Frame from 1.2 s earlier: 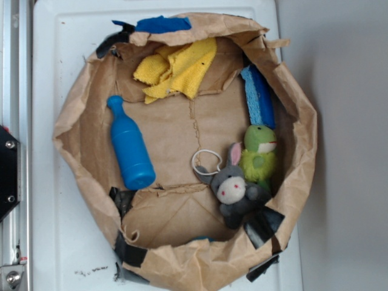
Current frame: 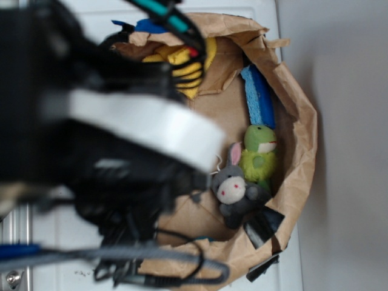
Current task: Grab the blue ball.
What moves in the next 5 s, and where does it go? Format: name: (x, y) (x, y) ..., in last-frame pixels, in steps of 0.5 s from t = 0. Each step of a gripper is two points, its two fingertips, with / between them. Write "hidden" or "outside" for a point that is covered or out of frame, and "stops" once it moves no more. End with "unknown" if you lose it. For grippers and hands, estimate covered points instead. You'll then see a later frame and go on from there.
black robot gripper: (118, 221)/(182, 170) (144, 212)/(208, 162) (170, 203)/(235, 155) (181, 198)/(247, 152) (181, 198)/(249, 153) (167, 204)/(237, 163) (159, 200)/(233, 163) (165, 202)/(239, 168) (175, 207)/(249, 175) (169, 209)/(246, 184) (156, 209)/(236, 193)

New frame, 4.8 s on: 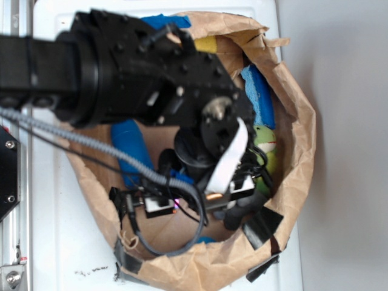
blue ball: (201, 252) (201, 252) (201, 252) (201, 252) (198, 253) (191, 254) (189, 256) (190, 256) (189, 238) (195, 197) (193, 152)
gray plush donkey: (235, 191) (235, 191) (235, 191) (235, 191) (236, 191) (237, 189) (238, 189) (238, 189) (239, 185) (239, 170) (234, 155)
black robot gripper: (161, 209)/(240, 192) (153, 213)/(233, 197) (157, 229)/(235, 214) (164, 242)/(237, 227) (172, 246)/(232, 232) (173, 251)/(214, 244) (170, 254)/(207, 249) (172, 253)/(208, 248) (171, 235)/(207, 227) (178, 194)/(212, 184) (174, 152)/(210, 139)

